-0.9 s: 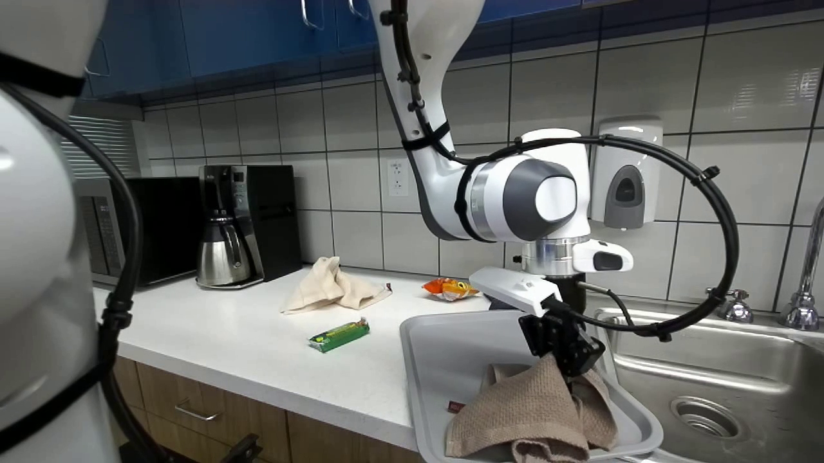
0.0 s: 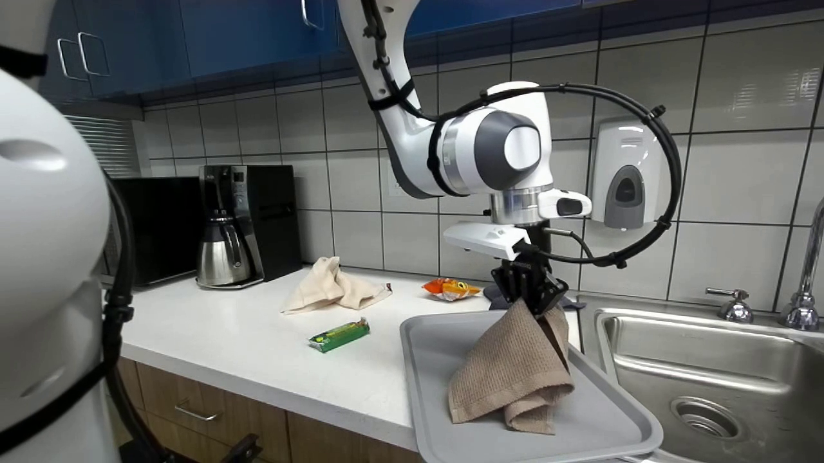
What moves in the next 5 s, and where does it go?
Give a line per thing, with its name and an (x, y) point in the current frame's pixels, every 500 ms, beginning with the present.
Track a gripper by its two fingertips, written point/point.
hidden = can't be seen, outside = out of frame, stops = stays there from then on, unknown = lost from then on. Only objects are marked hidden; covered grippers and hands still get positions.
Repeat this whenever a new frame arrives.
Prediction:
brown cloth: (514, 369) (486, 333) (444, 304) (403, 286) (362, 276) (315, 272) (275, 270) (245, 271) (233, 285) (222, 300) (219, 314)
gripper: (533, 334)/(529, 333) (504, 300)/(500, 299) (462, 272)/(458, 271) (421, 255)/(418, 255) (379, 246)/(376, 246) (329, 244)/(326, 243) (291, 240)/(287, 240) (259, 241)/(256, 241) (245, 254)/(242, 254) (237, 270)/(233, 270) (228, 284)/(225, 284)

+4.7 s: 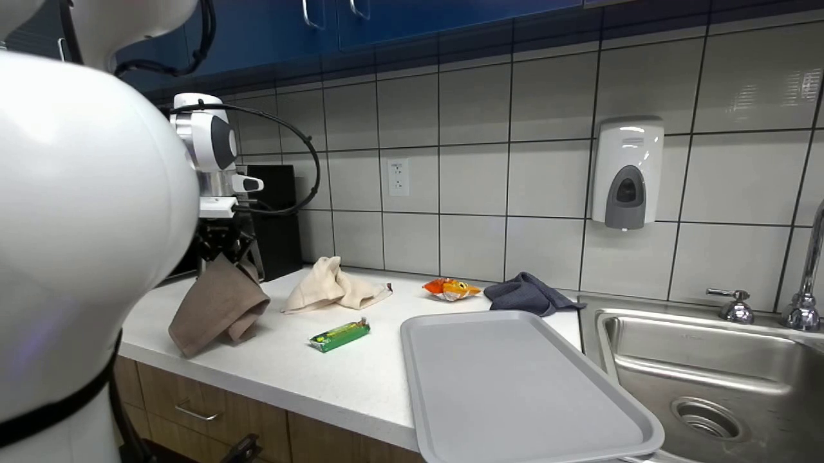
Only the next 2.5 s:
brown cloth: (216, 307) (221, 320) (225, 333) stops
gripper: (231, 277)/(227, 277) (229, 290)/(225, 290) (233, 295)/(220, 296) (243, 283)/(205, 285) (255, 263)/(213, 265) (274, 250)/(233, 253)

